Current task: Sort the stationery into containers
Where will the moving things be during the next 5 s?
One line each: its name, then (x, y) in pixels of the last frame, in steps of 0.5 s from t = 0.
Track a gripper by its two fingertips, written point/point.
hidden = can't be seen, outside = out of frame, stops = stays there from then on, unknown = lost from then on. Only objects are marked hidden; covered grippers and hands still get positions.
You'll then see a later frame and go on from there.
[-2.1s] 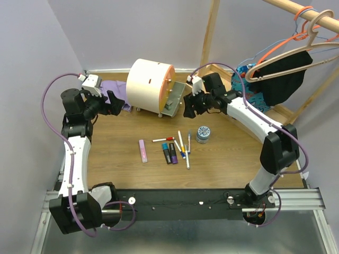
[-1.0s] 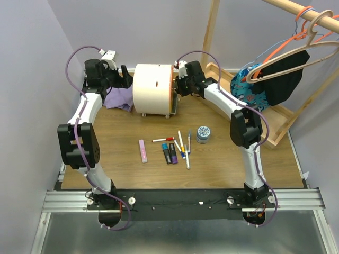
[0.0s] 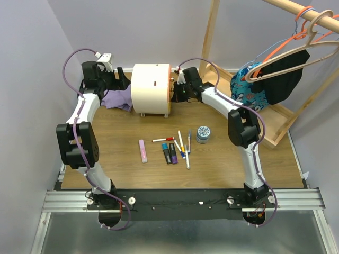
cream round drawer cabinet: (151, 89) (149, 88) (149, 88) (149, 88) (149, 88) (148, 88) (148, 88) (149, 88) (155, 86) (160, 85) (158, 86)
yellow drawer: (169, 91) (168, 89) (168, 89) (168, 89) (168, 89) (167, 89) (167, 89) (169, 89) (175, 87) stops
robot's left gripper: (116, 80)/(129, 81) (113, 85)/(126, 85) (115, 89)/(127, 89) (114, 89)/(127, 90) (114, 90)/(127, 90) (114, 90)/(127, 90) (114, 90)/(127, 91) (114, 90)/(127, 90) (114, 90)/(127, 90) (117, 86)/(125, 87) (142, 63)/(142, 63)
robot's right gripper: (172, 101)/(172, 101) (169, 97)/(169, 97) (184, 96)/(188, 97) (177, 89)/(178, 91) (172, 85)/(173, 88) (169, 87)/(170, 89) (168, 88)/(168, 89) (171, 88)/(171, 89) (179, 87)/(180, 88) (184, 88)/(185, 89) (183, 87)/(184, 88)

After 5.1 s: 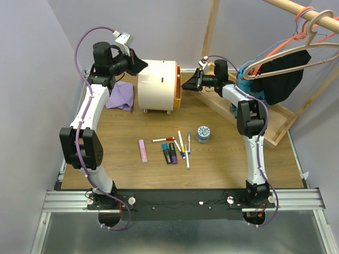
cream round drawer cabinet: (157, 86) (155, 86) (154, 86) (154, 86) (154, 86) (154, 86) (154, 86) (154, 86) (151, 85) (148, 84) (146, 83)
yellow drawer: (177, 87) (175, 87) (176, 87) (176, 87) (177, 87) (177, 87) (177, 87) (177, 87) (173, 87) (169, 88) (167, 88)
robot's left gripper: (146, 63)/(146, 63) (149, 70)/(149, 70) (147, 69)/(147, 69) (147, 69)/(147, 69) (147, 69)/(147, 69) (147, 69)/(147, 69) (156, 65)/(156, 65) (180, 75)/(180, 75) (174, 76)/(174, 76) (165, 87)/(165, 87) (156, 89)/(156, 89)
robot's right gripper: (182, 87)/(183, 88) (181, 87)/(182, 87) (181, 86)/(182, 87) (183, 87)/(184, 87) (186, 87)/(187, 88) (187, 87)/(188, 89) (190, 90)/(192, 92) (191, 90)/(192, 92) (191, 91)/(192, 93) (190, 92)/(192, 94) (187, 95)/(189, 97)

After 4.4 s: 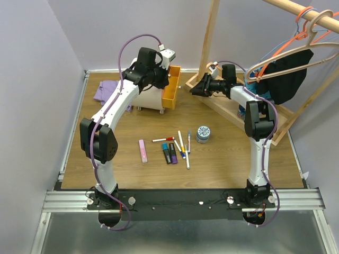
blue and black clothes on hangers: (279, 74) (275, 74) (273, 73) (274, 73) (275, 73) (273, 73) (271, 74) stops
robot's left gripper: (167, 83)/(167, 83) (157, 91)/(157, 91) (151, 91)/(157, 95) (142, 104)/(154, 111) (128, 101)/(140, 105) (124, 100)/(138, 104) (123, 102)/(136, 105) (124, 104)/(137, 106) (124, 103)/(138, 106) (129, 100)/(142, 103) (129, 95)/(142, 97)
robot's right gripper: (190, 92)/(192, 94) (189, 94)/(191, 96) (180, 105)/(183, 106) (180, 112)/(186, 110) (168, 86)/(172, 79) (164, 97)/(166, 89) (161, 97)/(163, 90) (161, 94)/(163, 89) (164, 96)/(166, 91) (166, 96)/(168, 91) (165, 100)/(167, 93)

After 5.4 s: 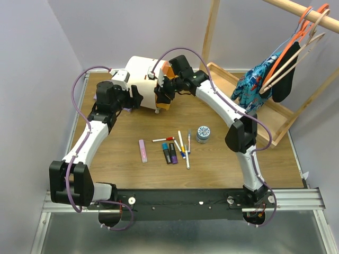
robot's left gripper: (129, 94)/(142, 97) (129, 95)/(141, 97) (129, 94)/(141, 96) (129, 94)/(142, 96) (129, 93)/(142, 95) (129, 97)/(141, 98) (127, 96)/(139, 98) (127, 96)/(139, 97) (130, 97)/(143, 100) (135, 116)/(147, 120) (126, 114)/(139, 118)
robot's right gripper: (157, 101)/(159, 94) (158, 100)/(159, 98) (159, 100)/(159, 100) (160, 100)/(160, 100) (163, 101)/(163, 101) (163, 101)/(163, 101) (166, 101)/(166, 101) (168, 104)/(170, 99) (184, 114)/(191, 105) (200, 138)/(211, 131) (199, 138)/(211, 131)

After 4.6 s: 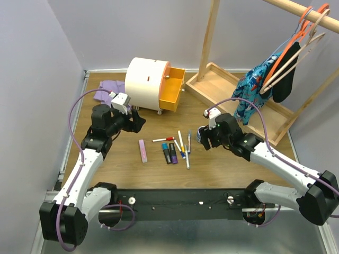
blue patterned round jar: (203, 134) (203, 134) (203, 134) (201, 134) (192, 125) (181, 102) (175, 84) (173, 84) (173, 87) (169, 96) (169, 96)
robot's left gripper: (133, 115)/(145, 120) (125, 114)/(138, 118) (121, 111)/(134, 115) (119, 113)/(132, 116) (119, 114)/(133, 116) (119, 111)/(133, 113) (118, 110)/(132, 112) stops
robot's right gripper: (202, 140)/(213, 133) (199, 137)/(211, 131) (200, 136)/(212, 132) (197, 135)/(208, 131) (192, 129)/(200, 125) (179, 105)/(185, 101) (176, 85)/(182, 86) (173, 87)/(179, 89) (172, 87)/(178, 90) (171, 88)/(176, 93) (175, 84)/(177, 85)

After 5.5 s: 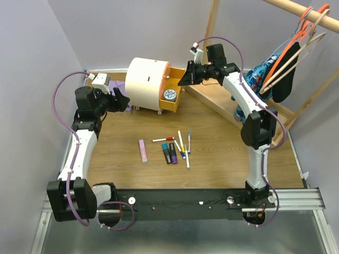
robot's left gripper: (116, 97)/(129, 98) (116, 80)/(128, 83) (110, 63)/(124, 66) (114, 64)/(127, 67) (120, 66)/(133, 69) (118, 68)/(131, 71) (106, 76)/(120, 78) (109, 65)/(123, 68) (126, 72)/(137, 75) (127, 73)/(138, 77) (129, 74)/(139, 78)
robot's right gripper: (179, 85)/(179, 85) (181, 89)/(181, 89) (185, 86)/(185, 86) (183, 87)/(183, 87) (174, 88)/(174, 88) (170, 91)/(170, 91) (177, 103)/(182, 103) (179, 91)/(182, 91) (175, 86)/(178, 88) (172, 78)/(174, 80) (171, 75)/(173, 77)

